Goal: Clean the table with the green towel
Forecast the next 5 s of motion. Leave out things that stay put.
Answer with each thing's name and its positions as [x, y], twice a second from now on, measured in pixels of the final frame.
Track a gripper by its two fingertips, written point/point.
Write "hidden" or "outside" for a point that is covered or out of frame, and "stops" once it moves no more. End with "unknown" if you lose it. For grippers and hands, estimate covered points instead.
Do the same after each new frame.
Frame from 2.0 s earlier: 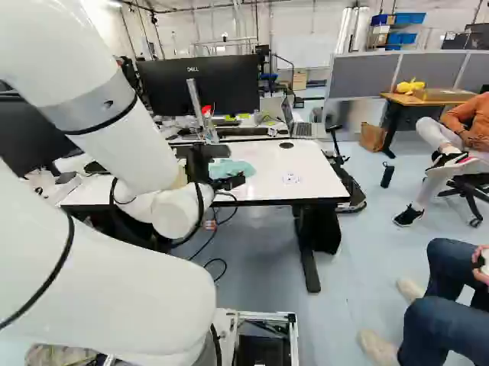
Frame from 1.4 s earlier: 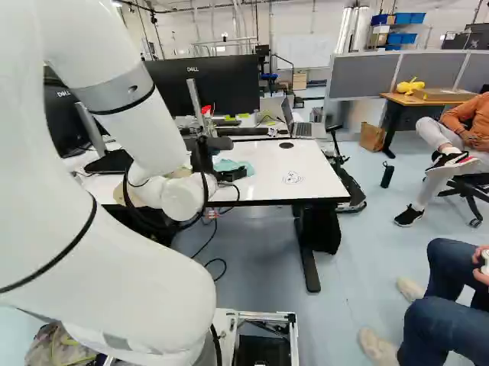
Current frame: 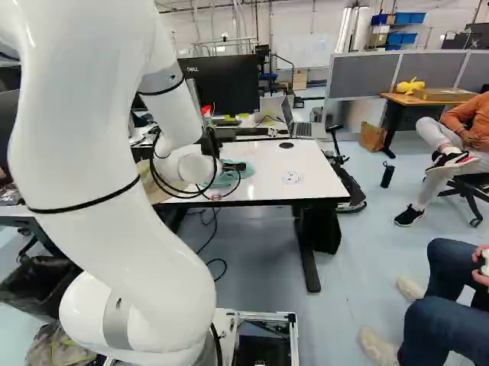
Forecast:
green towel: [230, 172] [230, 172] [230, 172] [229, 171] [227, 171] [226, 170] [226, 168] [231, 162] [238, 156] [245, 153] [248, 151]
robot's right gripper: [215, 169]/[243, 168] [214, 172]/[243, 172] [216, 172]/[245, 172] [217, 172]/[245, 172] [227, 172]/[237, 172] [229, 171]/[234, 171] [229, 165]/[234, 165] [233, 157]/[238, 157] [240, 151]/[245, 152] [248, 150]/[253, 150] [251, 146]/[256, 146]

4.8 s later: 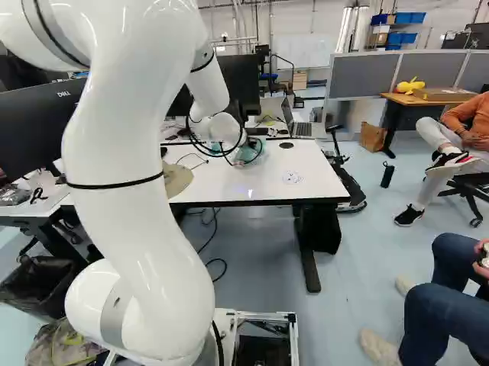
green towel: [248, 152] [249, 149] [249, 148] [250, 147] [249, 148] [249, 149] [249, 149] [250, 146] [244, 146] [237, 149] [237, 151]
robot's right gripper: [251, 148]/[256, 148] [252, 145]/[256, 145] [252, 145]/[256, 145] [251, 147]/[256, 147] [251, 152]/[255, 152] [251, 153]/[255, 153] [251, 153]/[255, 153] [254, 149]/[258, 149] [246, 149]/[250, 149] [239, 151]/[244, 151] [238, 155]/[243, 155]

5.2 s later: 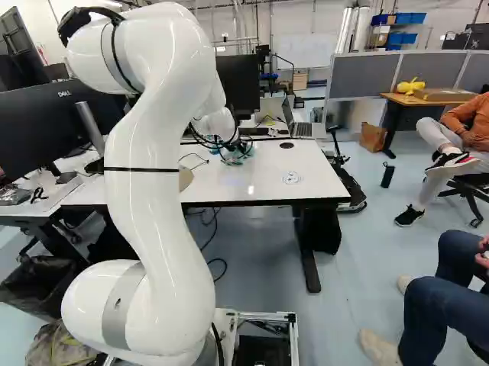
green towel: [238, 152] [246, 153] [254, 149] [256, 146] [249, 144] [241, 146] [234, 149] [235, 151] [239, 152] stops
robot's right gripper: [241, 156]/[245, 156] [250, 156]/[255, 156] [258, 153]/[263, 153] [260, 149]/[264, 149] [253, 147]/[257, 147] [244, 148]/[248, 148] [237, 151]/[241, 151] [241, 154]/[245, 154] [245, 155]/[250, 155] [244, 152]/[249, 152] [237, 156]/[242, 156]

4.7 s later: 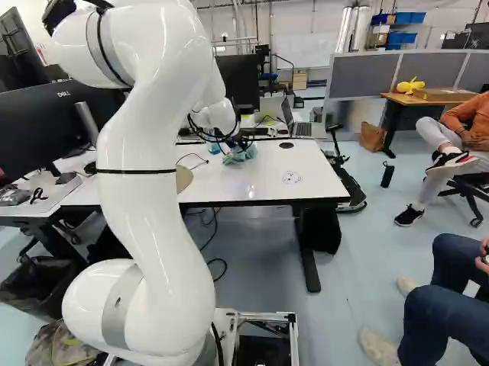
robot's right gripper: [242, 153]/[247, 153] [234, 159]/[238, 158] [231, 161]/[235, 161] [239, 149]/[243, 149] [243, 143]/[248, 143] [245, 143]/[249, 143] [245, 147]/[249, 147] [245, 150]/[249, 150] [245, 151]/[249, 151] [245, 151]/[249, 151] [242, 148]/[246, 148]

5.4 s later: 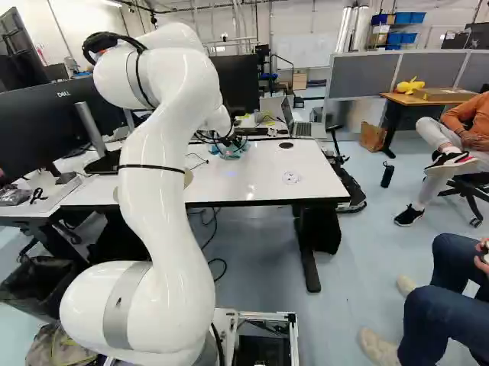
green towel: [233, 149] [233, 151] [240, 151] [242, 149] [239, 151] [236, 152] [237, 153] [242, 153] [239, 155] [235, 157] [231, 160]
robot's right gripper: [236, 150]/[240, 149] [236, 153]/[240, 153] [245, 152]/[249, 153] [245, 149]/[249, 149] [237, 151]/[241, 151] [235, 155]/[239, 155] [243, 155]/[247, 155] [248, 154]/[252, 154] [245, 152]/[250, 152] [236, 157]/[240, 157] [233, 158]/[237, 158]

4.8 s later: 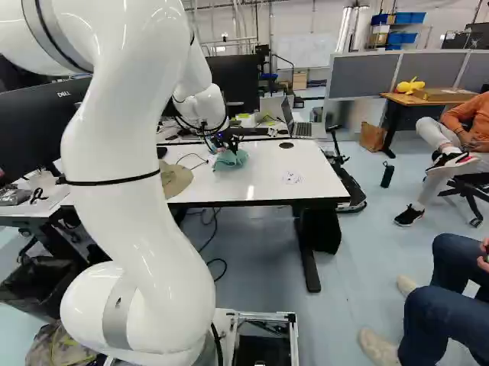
green towel: [231, 160] [231, 161] [239, 160] [248, 159] [257, 158] [266, 157] [277, 159] [284, 162] [286, 165] [285, 167] [283, 170]
robot's right gripper: [233, 158]/[237, 158] [233, 158]/[237, 158] [239, 157]/[244, 157] [250, 155]/[255, 155] [259, 155]/[264, 155] [269, 155]/[274, 156] [278, 157]/[284, 158] [285, 160]/[290, 161] [286, 163]/[291, 164] [285, 164]/[291, 165] [284, 169]/[289, 170]

